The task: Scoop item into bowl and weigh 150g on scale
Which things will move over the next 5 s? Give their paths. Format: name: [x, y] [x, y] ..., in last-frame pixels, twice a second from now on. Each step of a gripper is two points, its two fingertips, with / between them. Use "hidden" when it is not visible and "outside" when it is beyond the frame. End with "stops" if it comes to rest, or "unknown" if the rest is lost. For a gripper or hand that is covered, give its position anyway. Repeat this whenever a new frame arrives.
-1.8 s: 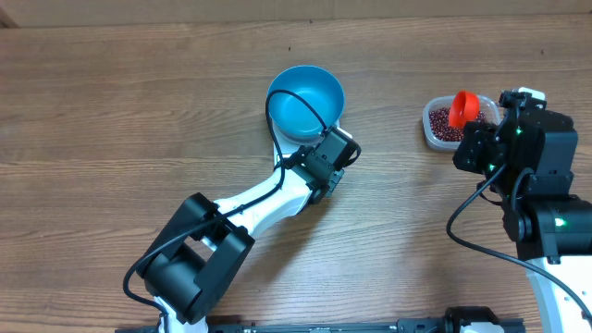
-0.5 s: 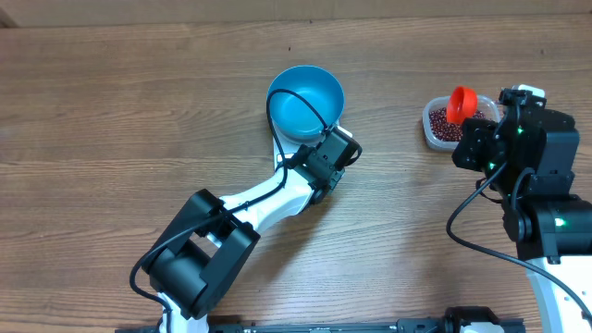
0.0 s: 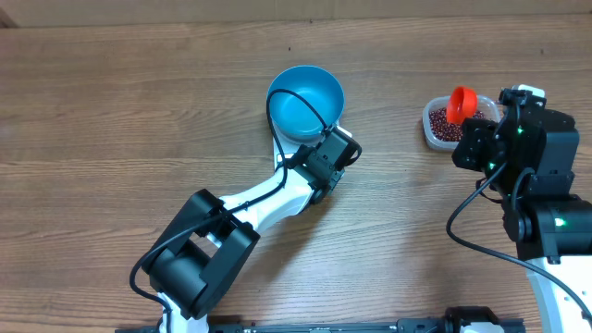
red measuring scoop: [463, 109] [463, 109] [462, 109] [461, 109] [460, 110] [460, 112] [459, 117] [487, 110] [503, 107] [491, 114] [479, 121]
robot's left gripper: [315, 160]/[315, 161] [312, 160]/[312, 160] [314, 161]/[315, 161] [311, 168]/[311, 168] [282, 155]/[325, 178] [276, 165]/[325, 179] [269, 173]/[319, 181] [264, 173]/[314, 179] stops
robot's right gripper: [468, 124]/[468, 124] [468, 124]/[468, 124] [467, 124]/[467, 124] [465, 125]/[465, 125] [465, 125]/[465, 125] [464, 127]/[464, 127] [464, 131]/[464, 131] [475, 127]/[475, 127] [513, 102]/[513, 102] [495, 111]/[495, 111] [486, 122]/[486, 122]

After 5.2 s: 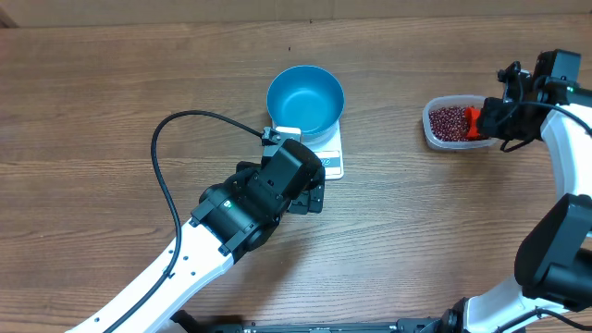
red measuring scoop: [475, 124] [468, 124] [463, 125] [460, 125] [458, 125] [458, 125] [460, 125] [461, 125] [455, 123] [459, 118] [464, 113]
robot's right gripper: [479, 126]/[479, 126] [464, 136]/[464, 136] [459, 136]/[459, 136] [458, 135]/[458, 135] [464, 137]/[464, 137] [464, 138]/[464, 138] [461, 137]/[461, 137] [466, 141]/[466, 141] [462, 137]/[462, 137] [476, 137]/[476, 137] [475, 133]/[475, 133]

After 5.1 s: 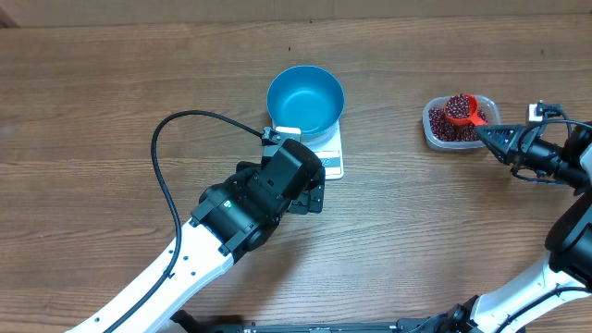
red measuring scoop: [464, 112] [426, 108] [388, 105] [361, 101] [349, 98] [337, 95] [327, 90] [322, 86] [319, 87] [322, 84] [331, 67]
robot's right gripper: [476, 131]/[476, 131] [470, 125]/[470, 125] [408, 121]/[408, 121] [377, 123]/[377, 123] [370, 120]/[370, 120] [358, 112]/[358, 112] [338, 109]/[338, 109] [341, 102]/[341, 102] [342, 102]/[342, 102] [344, 100]/[344, 100] [351, 82]/[351, 82]

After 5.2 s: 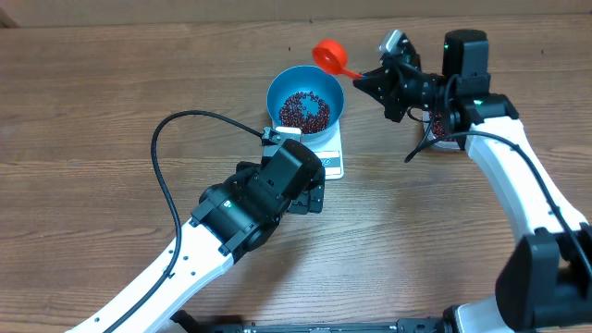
red measuring scoop: [335, 60] [431, 71] [457, 90] [477, 111] [478, 115] [473, 120] [461, 125] [453, 126] stops
robot's right gripper: [360, 80]/[360, 80] [443, 94]/[443, 94] [488, 117]/[488, 117] [476, 136]/[476, 136] [478, 141]/[478, 141] [467, 143]/[467, 143] [454, 145]/[454, 145] [447, 143]/[447, 143] [443, 139]/[443, 139] [454, 139]/[454, 139] [447, 138]/[447, 138]

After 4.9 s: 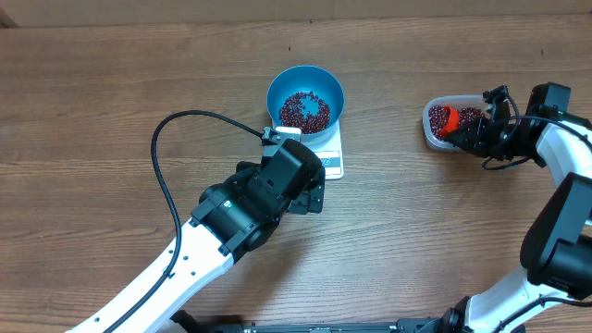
red measuring scoop: [450, 125] [450, 124] [452, 124] [451, 121] [457, 119] [458, 111] [456, 102] [426, 100] [382, 102] [344, 102] [321, 100]
robot's right gripper: [448, 139]/[448, 139] [453, 137]/[453, 137] [457, 136]/[457, 136] [459, 136]/[459, 136] [470, 135]/[470, 135] [469, 127]/[469, 128] [469, 121]/[469, 121] [443, 120]/[443, 120] [402, 120]/[402, 120] [367, 119]/[367, 119] [334, 115]/[334, 115]

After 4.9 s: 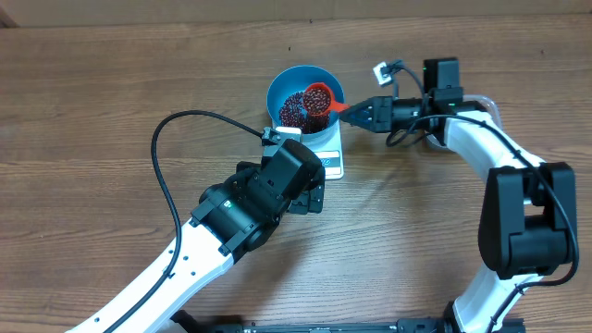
red measuring scoop: [323, 101] [312, 99] [315, 91] [321, 88] [330, 91] [400, 79] [442, 106] [465, 126] stops
robot's right gripper: [341, 116]/[341, 116] [328, 113]/[328, 113] [329, 104]/[329, 104] [341, 89]/[341, 89] [351, 106]/[351, 106] [454, 102]/[454, 102] [472, 135]/[472, 135] [462, 138]/[469, 138] [467, 126]/[470, 126] [470, 130]/[470, 130] [475, 128]/[475, 128]

